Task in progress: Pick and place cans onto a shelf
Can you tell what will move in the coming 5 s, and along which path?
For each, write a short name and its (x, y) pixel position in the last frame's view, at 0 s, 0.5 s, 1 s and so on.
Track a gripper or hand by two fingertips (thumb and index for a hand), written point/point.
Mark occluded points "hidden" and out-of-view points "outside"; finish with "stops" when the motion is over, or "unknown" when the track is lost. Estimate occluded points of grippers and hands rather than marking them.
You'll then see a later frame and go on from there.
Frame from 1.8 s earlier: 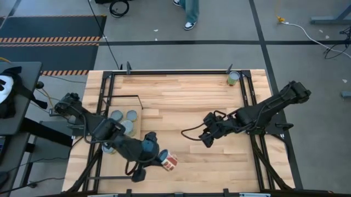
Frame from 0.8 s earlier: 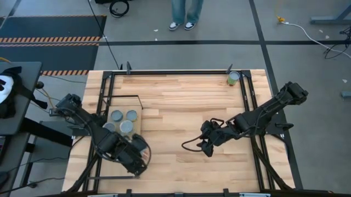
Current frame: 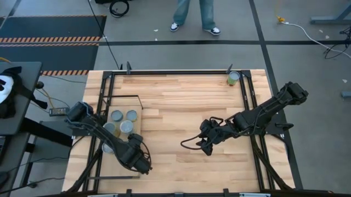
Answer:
laptop: hidden hidden hidden hidden hidden (336, 10) (344, 30) (348, 45) hidden hidden hidden
human hand: outside outside outside outside outside (326, 7)/(326, 14) (339, 24)/(339, 35) (348, 36)/(346, 49) outside outside outside
robot's left gripper: (132, 150)/(133, 151) (132, 149)/(133, 150) (129, 145)/(135, 149) (162, 139)/(164, 145) (174, 108)/(176, 114) (162, 96)/(164, 101) (152, 95)/(154, 101) (151, 95)/(152, 100) (142, 93)/(143, 99) (140, 95)/(141, 101) (133, 106)/(135, 111)
robot's right gripper: (196, 144)/(199, 137) (197, 145)/(199, 138) (197, 145)/(199, 138) (196, 145)/(197, 137) (211, 132)/(211, 124) (231, 127)/(236, 121) (235, 130)/(242, 126) (237, 128)/(240, 126) (228, 128)/(228, 128) (184, 135)/(184, 135) (176, 144)/(176, 144)

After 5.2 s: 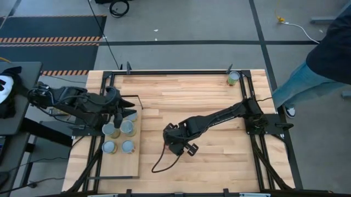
robot's left gripper: (135, 106)/(137, 111) (140, 100)/(144, 109) (143, 105)/(146, 114) (150, 131)/(153, 138) (164, 150)/(168, 154) (159, 145)/(167, 150) (158, 148)/(167, 151) (162, 147)/(167, 149) (166, 151)/(170, 153) (157, 153)/(157, 153) (123, 155)/(124, 155)
robot's right gripper: (176, 145)/(176, 144) (175, 147)/(174, 146) (175, 144)/(171, 139) (196, 117)/(194, 111) (209, 106)/(208, 100) (221, 105)/(220, 98) (223, 104)/(223, 98) (223, 104)/(223, 98) (225, 104)/(224, 98) (225, 103)/(224, 97) (223, 101)/(223, 95)

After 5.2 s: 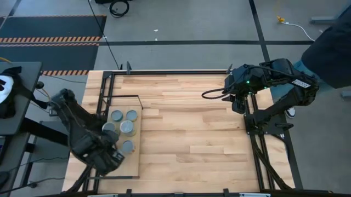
green can: hidden hidden hidden hidden hidden (233, 78) (233, 78) (233, 78) (232, 78) (204, 91) hidden
robot's left gripper: (112, 153)/(112, 154) (104, 161)/(104, 161) (101, 163)/(101, 164) (102, 159)/(103, 161) (100, 157)/(103, 162) (121, 136)/(122, 141) (143, 103)/(146, 109) (149, 71)/(152, 77) (148, 64)/(151, 69) (148, 80)/(148, 86) (137, 97)/(137, 103)
robot's right gripper: (222, 101)/(222, 95) (222, 101)/(222, 95) (221, 100)/(222, 94) (219, 99)/(219, 93) (216, 91)/(219, 86) (214, 76)/(219, 72) (224, 79)/(231, 77) (228, 78)/(234, 76) (228, 79)/(231, 78) (208, 86)/(208, 86) (187, 127)/(187, 127)

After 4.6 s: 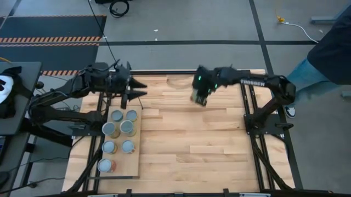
green can: (197, 94) hidden hidden (177, 137) (177, 137) (177, 137) (177, 137) hidden hidden (125, 161) (125, 161)
robot's left gripper: (148, 86)/(148, 92) (134, 97)/(134, 103) (138, 96)/(139, 105) (156, 120)/(153, 132) (167, 127)/(168, 140) (175, 130)/(177, 143) (182, 128)/(183, 142) (169, 129)/(174, 138) (147, 142)/(156, 149) (125, 153)/(135, 158) (118, 156)/(129, 160)
robot's right gripper: (199, 93)/(199, 93) (184, 133)/(184, 133) (179, 142)/(178, 140) (196, 139)/(193, 130) (227, 134)/(223, 124) (230, 134)/(227, 125) (232, 137)/(229, 129) (229, 134)/(226, 125) (220, 129)/(218, 121) (216, 130)/(213, 122) (213, 133)/(211, 125)

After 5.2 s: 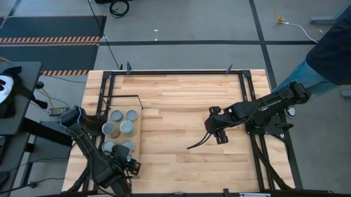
robot's left gripper: (122, 156)/(133, 160) (123, 155)/(134, 160) (121, 157)/(133, 162) (122, 157)/(132, 162) (118, 158)/(133, 164) (119, 158)/(134, 163) (149, 118)/(160, 126) (176, 110)/(177, 112) (155, 86)/(155, 86) (153, 101)/(152, 102) (152, 111)/(151, 112)
robot's right gripper: (211, 133)/(209, 125) (207, 134)/(206, 125) (207, 134)/(206, 125) (208, 134)/(206, 126) (212, 136)/(210, 128) (219, 134)/(216, 126) (207, 109)/(207, 104) (227, 104)/(226, 102) (236, 97)/(236, 95) (242, 98)/(242, 95) (233, 104)/(232, 102)

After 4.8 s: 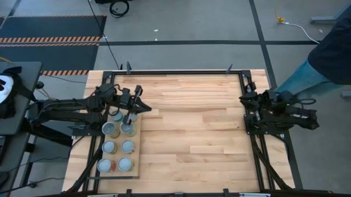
laptop: hidden hidden hidden hidden hidden hidden (337, 13) (328, 11) (325, 12) (328, 11) (328, 11)
human hand: outside outside outside outside outside outside (327, 23)/(321, 25) (310, 20)/(302, 19) stops
robot's left gripper: (151, 109)/(151, 110) (137, 113)/(137, 114) (136, 112)/(136, 113) (137, 116)/(136, 117) (132, 117)/(132, 118) (133, 116)/(133, 117) (136, 119)/(136, 120) stops
robot's right gripper: (239, 100)/(238, 98) (230, 106)/(229, 103) (226, 108)/(225, 106) (228, 111)/(227, 109) (229, 113)/(227, 111) (224, 111)/(223, 109) (219, 114)/(218, 112) stops

